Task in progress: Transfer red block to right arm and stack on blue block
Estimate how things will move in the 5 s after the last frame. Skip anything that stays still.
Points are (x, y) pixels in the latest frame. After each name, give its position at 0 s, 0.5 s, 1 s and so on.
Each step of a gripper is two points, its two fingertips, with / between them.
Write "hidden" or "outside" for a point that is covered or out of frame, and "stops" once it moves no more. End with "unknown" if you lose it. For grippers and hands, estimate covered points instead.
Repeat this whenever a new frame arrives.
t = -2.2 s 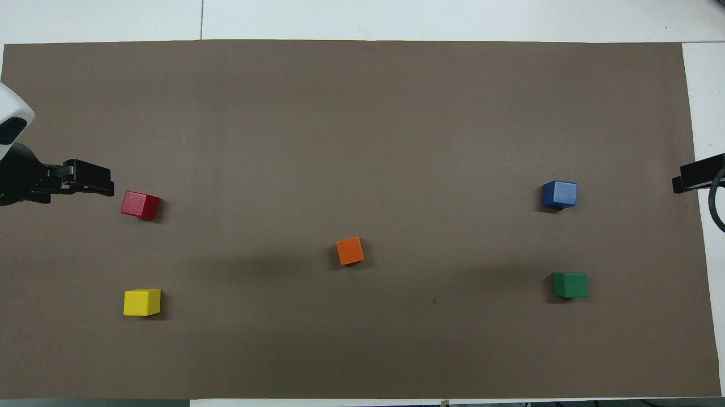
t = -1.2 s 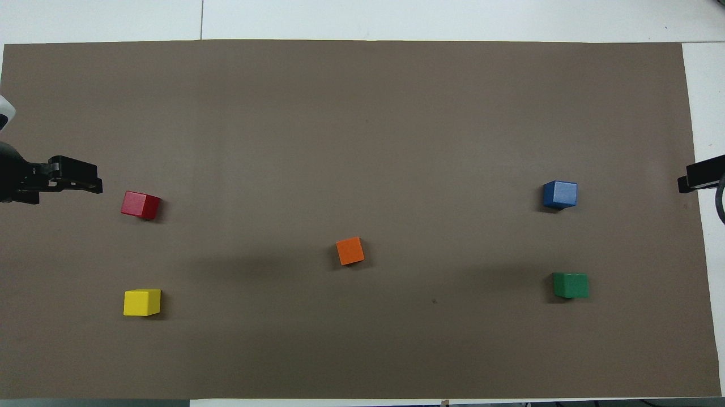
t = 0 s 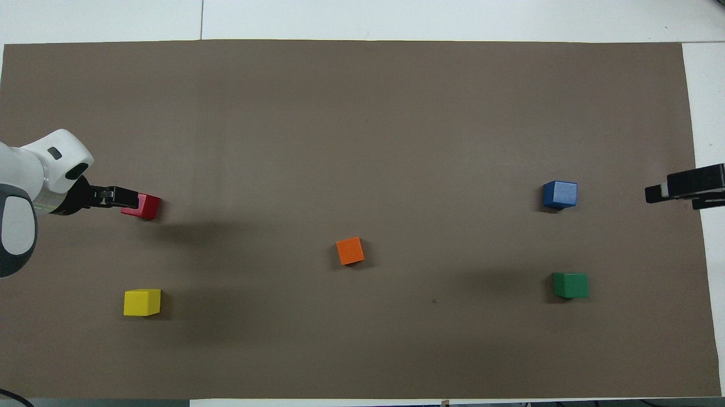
red block: (141, 206) (141, 206) (141, 206) (141, 206) (137, 203) (134, 198) (142, 200) (161, 193) (210, 185) (266, 184) (302, 183)
robot's left gripper: (133, 201)/(88, 202) (140, 204)/(97, 201) (148, 208)/(106, 205) (153, 210)/(112, 207) (148, 209)/(125, 208) (128, 197)/(103, 198) (125, 191)/(102, 208) (169, 180)/(156, 209) (215, 161)/(210, 196) (275, 165)/(275, 202) (300, 157)/(302, 195)
robot's right gripper: (694, 202)/(649, 195) (624, 213)/(607, 205) (575, 220)/(585, 210) (540, 243)/(571, 235) (503, 242)/(552, 233) (480, 254)/(532, 244) (444, 246)/(493, 235) (418, 241)/(466, 229) (379, 228)/(415, 217) (352, 221)/(382, 211) (347, 205)/(379, 194)

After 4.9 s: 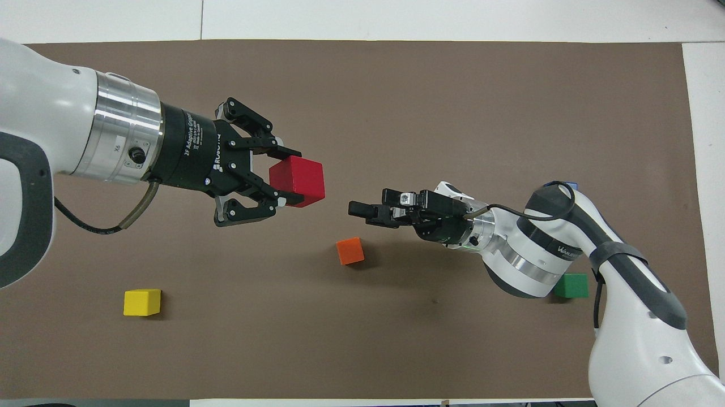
red block: (297, 182) (314, 185) (319, 187) (329, 192) (332, 195) (332, 196) (332, 196) (332, 195) (342, 189) (377, 183) (446, 188)
robot's left gripper: (296, 159)/(298, 196) (314, 161)/(316, 199) (318, 164)/(321, 202) (327, 169)/(330, 207) (331, 171)/(334, 210) (331, 171)/(334, 210) (331, 171)/(333, 210) (326, 162)/(329, 219) (321, 155)/(325, 225) (277, 163)/(279, 242) (257, 159)/(259, 235)
robot's right gripper: (351, 207)/(382, 196) (334, 197)/(370, 184) (319, 198)/(358, 179) (297, 196)/(335, 174) (297, 201)/(337, 171) (300, 198)/(331, 175) (302, 196)/(325, 177) (302, 194)/(326, 175) (313, 186)/(336, 167) (345, 182)/(361, 161) (418, 195)/(423, 175)

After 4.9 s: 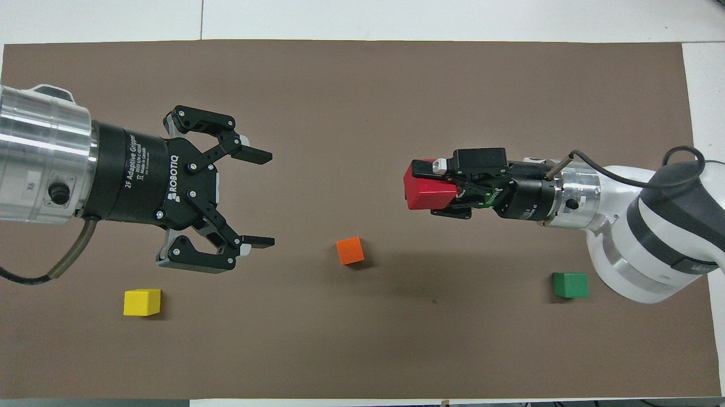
red block: (432, 185) (486, 195) (554, 199) (621, 198) (610, 194) (587, 192) (574, 189) (572, 185) stops
robot's left gripper: (267, 161)/(270, 239) (209, 160)/(190, 226) (92, 178)/(42, 220) (81, 186)/(16, 202) (97, 191)/(35, 205) (104, 176)/(43, 189) (121, 175)/(60, 185) (115, 171)/(54, 182) (99, 169)/(38, 182) (97, 181)/(35, 195) (100, 182)/(38, 195)
robot's right gripper: (404, 191)/(412, 170) (464, 202)/(456, 186) (545, 207)/(524, 198) (624, 199)/(590, 198) (619, 190)/(585, 192) (594, 190)/(565, 190) (581, 190)/(555, 188) (577, 184)/(552, 180) stops

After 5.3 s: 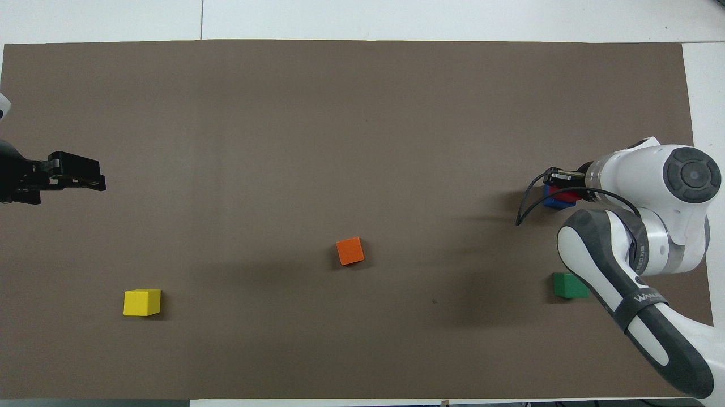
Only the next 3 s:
robot's right gripper: (575, 186)/(550, 180) (586, 186)/(545, 177) (632, 158)/(582, 153) (684, 175)/(625, 177) outside/(663, 201) outside/(668, 196) outside/(671, 194)

